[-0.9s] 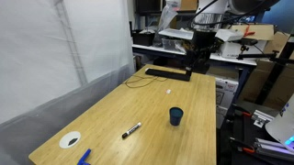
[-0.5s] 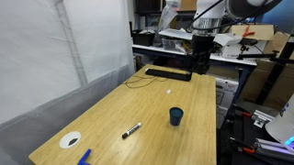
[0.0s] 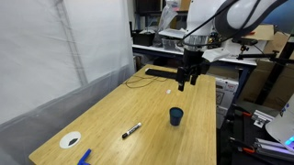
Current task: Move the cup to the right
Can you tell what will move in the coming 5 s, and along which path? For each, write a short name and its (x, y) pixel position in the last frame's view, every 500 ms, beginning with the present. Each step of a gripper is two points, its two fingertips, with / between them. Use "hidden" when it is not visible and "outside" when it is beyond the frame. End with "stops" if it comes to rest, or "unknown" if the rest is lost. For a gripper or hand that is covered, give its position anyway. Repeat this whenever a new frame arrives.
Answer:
dark blue cup: (176, 116) (176, 116) (176, 116) (176, 116) (176, 116) (176, 116) (176, 118) (174, 114) (174, 99) (174, 87) (173, 88)
gripper: (191, 84)/(181, 90) (183, 95)/(172, 101) (176, 106)/(164, 111) (173, 111)/(160, 117) (178, 112)/(165, 119) (179, 116)/(167, 123) (173, 118)/(167, 121) (169, 116)/(168, 116) (168, 95)/(168, 96) (170, 84)/(169, 84) (169, 86)/(168, 86)

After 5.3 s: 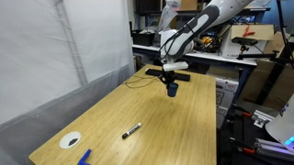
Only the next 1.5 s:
dark blue cup: (172, 90) (171, 94) stops
gripper: (168, 88)/(168, 88) (167, 93)/(167, 93) stops

